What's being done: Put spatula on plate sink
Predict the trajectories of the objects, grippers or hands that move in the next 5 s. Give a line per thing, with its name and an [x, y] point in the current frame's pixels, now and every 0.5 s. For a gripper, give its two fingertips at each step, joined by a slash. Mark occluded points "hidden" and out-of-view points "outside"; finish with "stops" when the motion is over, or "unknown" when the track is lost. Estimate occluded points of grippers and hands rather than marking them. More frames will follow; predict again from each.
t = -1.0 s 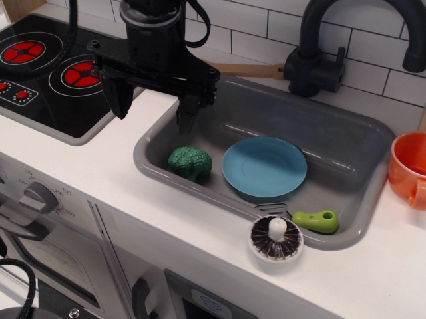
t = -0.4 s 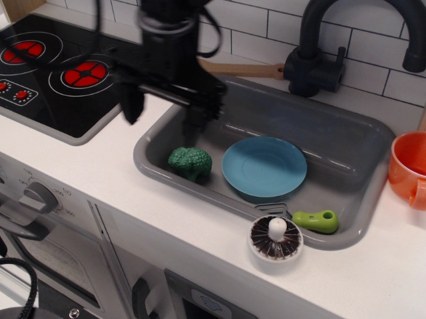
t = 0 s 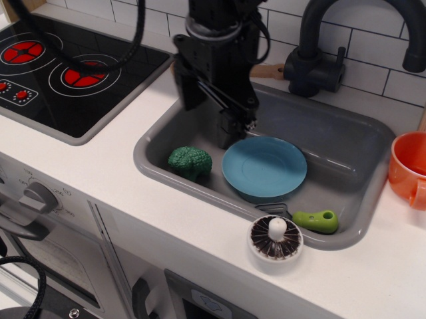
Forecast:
green-handled spatula: [298, 218] [298, 218] [298, 218] [298, 218] [298, 218] [298, 218] [299, 218] [306, 202] [297, 165] [266, 152] [266, 153]
black robot gripper: [225, 149]/[189, 110] [268, 172]/[255, 130] [293, 196]/[306, 152] [312, 213]/[328, 171] [317, 233]/[333, 193] [315, 234]/[326, 208] [317, 233]/[322, 217] [327, 222]/[332, 205] [319, 186]/[324, 169] [283, 171]/[288, 156] [281, 173]/[286, 158]

